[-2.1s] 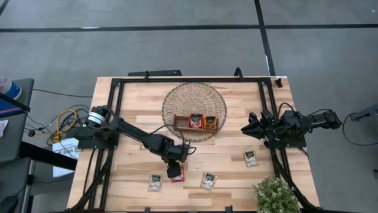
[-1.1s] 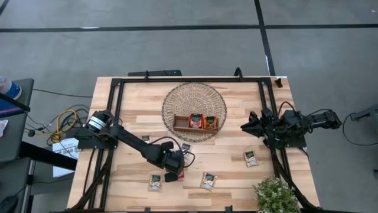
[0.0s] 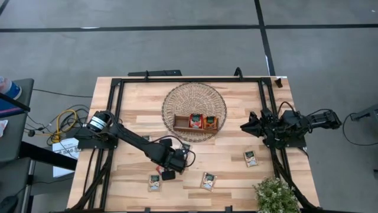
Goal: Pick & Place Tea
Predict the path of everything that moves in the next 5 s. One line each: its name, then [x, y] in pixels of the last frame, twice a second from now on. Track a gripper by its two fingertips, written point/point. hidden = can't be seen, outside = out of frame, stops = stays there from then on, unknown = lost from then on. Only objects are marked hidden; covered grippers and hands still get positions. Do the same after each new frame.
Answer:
red tea packet: [164, 169] [164, 169] hidden hidden hidden hidden hidden hidden [209, 121] hidden hidden
robot's left gripper: [171, 160]/[171, 160] [166, 170]/[166, 171] [168, 167]/[165, 173] [170, 165]/[167, 170] [170, 163]/[166, 167] [173, 163]/[172, 164] [176, 159]/[176, 159] [191, 140]/[191, 140] [204, 115]/[204, 115] [202, 111]/[202, 111] [201, 111]/[201, 111]
robot's right gripper: [241, 129]/[240, 127] [241, 129]/[240, 127] [241, 129]/[240, 127] [241, 129]/[240, 127] [241, 129]/[240, 127] [241, 129]/[240, 127] [241, 129]/[240, 127] [237, 131]/[236, 130] [227, 126]/[226, 121] [211, 117]/[211, 111] [200, 117]/[201, 111]

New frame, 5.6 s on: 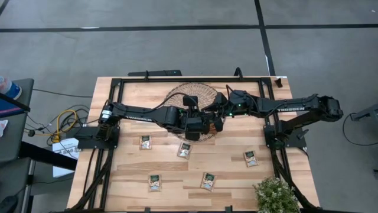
robot's left gripper: [199, 113]/[199, 113] [199, 113]/[199, 113] [199, 112]/[199, 112] [190, 102]/[191, 107] [175, 108]/[177, 114] [163, 96]/[168, 101] [160, 114]/[162, 119] [160, 119]/[161, 125] [160, 122]/[161, 127] stops
robot's right gripper: [200, 115]/[201, 111] [200, 114]/[200, 113] [201, 114]/[201, 114] [203, 111]/[203, 111] [203, 111]/[203, 111] [200, 113]/[200, 113] [196, 115]/[196, 115] [198, 115]/[198, 115] stops

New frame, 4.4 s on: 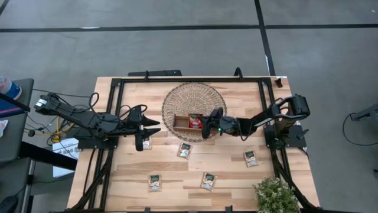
robot's left gripper: [160, 123]/[161, 128] [160, 123]/[161, 128] [160, 125]/[161, 130] [165, 129]/[165, 134] [165, 130]/[166, 135] [165, 130]/[166, 135] [162, 140]/[162, 145] stops
robot's right gripper: [198, 117]/[198, 117] [197, 119]/[198, 118] [198, 115]/[200, 112] [195, 114]/[196, 112] [198, 119]/[199, 117] [200, 114]/[201, 112] [227, 141]/[227, 139] [257, 153]/[257, 151] [253, 158]/[251, 150] stops

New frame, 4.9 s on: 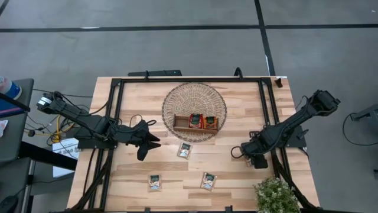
beige tea packet: [250, 159] [252, 158] hidden hidden hidden [193, 142] [188, 140] [182, 138] stops
robot's left gripper: [161, 141]/[161, 145] [161, 140]/[162, 145] [161, 140]/[162, 144] [163, 137]/[164, 141] [164, 138]/[165, 141] [169, 134]/[169, 138] [174, 133]/[175, 138] [174, 130]/[176, 136] [175, 127]/[178, 133] stops
robot's right gripper: [255, 158]/[253, 150] [254, 156]/[253, 151] [250, 155]/[250, 155] [235, 155]/[235, 155] [215, 145]/[215, 145] [192, 132]/[192, 132] [185, 132]/[185, 132] [183, 130]/[183, 130] stops

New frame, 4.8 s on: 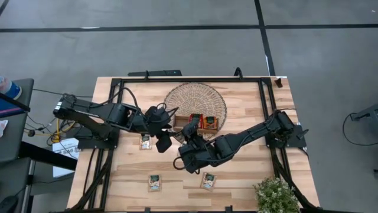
beige tea packet: [180, 137] [179, 136] [179, 135] [179, 135] [178, 133] [178, 128] [180, 119] [181, 112] [181, 114] stops
robot's left gripper: [173, 127]/[175, 133] [174, 127]/[177, 133] [176, 131]/[176, 132] [177, 133]/[177, 133] [174, 131]/[174, 131] [170, 129]/[170, 129] [173, 116]/[173, 116] [179, 111]/[179, 111] [180, 113]/[180, 113] stops
robot's right gripper: [182, 131]/[182, 131] [181, 130]/[181, 130] [181, 129]/[181, 129] [181, 129]/[181, 129] [182, 131]/[182, 130] [187, 125]/[185, 120] [214, 132]/[214, 125] [225, 120]/[227, 114] [238, 114]/[240, 109] stops

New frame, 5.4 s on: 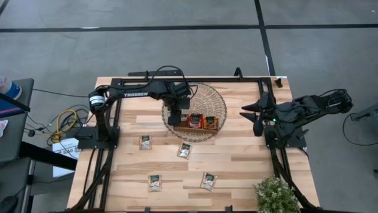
robot's left gripper: [181, 115]/[181, 115] [181, 117]/[181, 117] [182, 116]/[182, 116] [181, 114]/[181, 114] [180, 113]/[180, 115] [179, 106]/[180, 110] [169, 114]/[169, 118] [147, 130]/[149, 134] [144, 132]/[146, 136] stops
robot's right gripper: [240, 113]/[241, 108] [243, 113]/[245, 108] [242, 117]/[243, 113] [243, 117]/[244, 114] [243, 116]/[245, 113] [246, 114]/[247, 111] [242, 125]/[242, 122] stops

